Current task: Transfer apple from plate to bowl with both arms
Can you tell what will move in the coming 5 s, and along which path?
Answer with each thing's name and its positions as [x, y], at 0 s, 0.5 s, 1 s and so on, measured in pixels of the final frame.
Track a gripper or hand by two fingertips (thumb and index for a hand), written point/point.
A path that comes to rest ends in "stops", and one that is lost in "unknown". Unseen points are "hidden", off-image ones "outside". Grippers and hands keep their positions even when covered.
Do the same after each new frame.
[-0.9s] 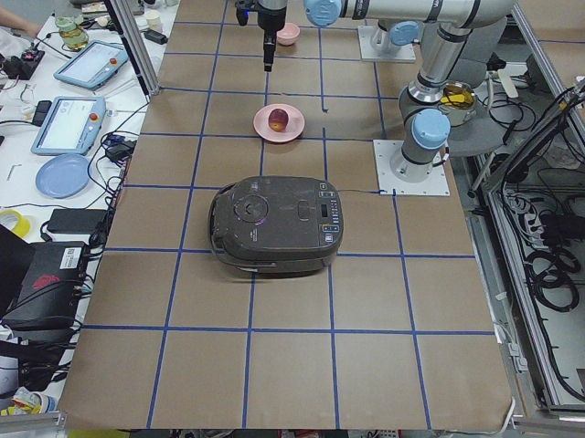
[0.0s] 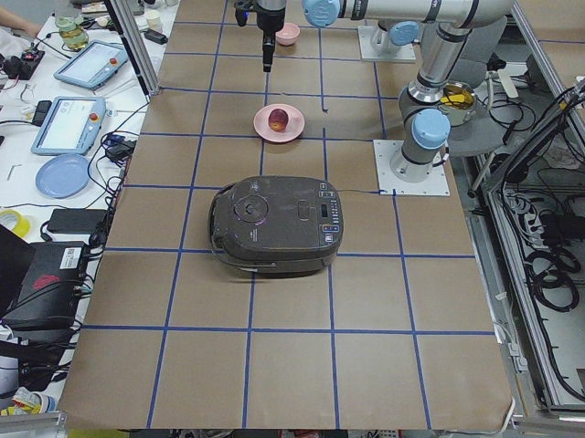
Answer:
red apple: [278, 120] [278, 120] [278, 120] [278, 120] [278, 120] [278, 120] [278, 120] [278, 120] [278, 120] [277, 117] [271, 99]
small pink bowl: [287, 34] [287, 34] [287, 34] [287, 34] [287, 34] hidden hidden [286, 34] [281, 41] [277, 47] hidden
left gripper: [267, 73]/[268, 66] [265, 74]/[265, 67] [264, 72]/[265, 65] [265, 73]/[265, 66] [265, 77]/[266, 69] [267, 105]/[268, 96] [269, 115]/[270, 105] [271, 121]/[272, 111] [272, 126]/[273, 115] [272, 128]/[273, 116] [268, 110]/[269, 99]
right gripper: outside outside outside outside outside outside outside [283, 32]/[282, 26] [279, 37]/[279, 32] [276, 43]/[276, 39] [279, 51]/[279, 47]

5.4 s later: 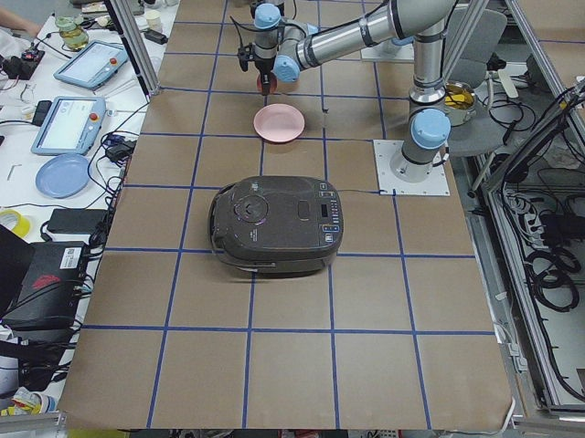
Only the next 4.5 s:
red apple: [266, 84] [273, 76] [280, 68] [286, 61] stops
left gripper: [265, 94]/[266, 84] [273, 84]/[274, 75] [281, 75]/[281, 67] [288, 67]/[288, 59] [288, 68]/[288, 58] [280, 78]/[280, 69] [271, 89]/[272, 80] [270, 82]/[271, 74] [269, 76]/[270, 68] [268, 70]/[269, 63]
human hand: [39, 30]/[37, 37] [40, 29]/[37, 37] [40, 29]/[37, 37] [38, 30]/[34, 38] [26, 42]/[20, 51] outside outside outside outside outside

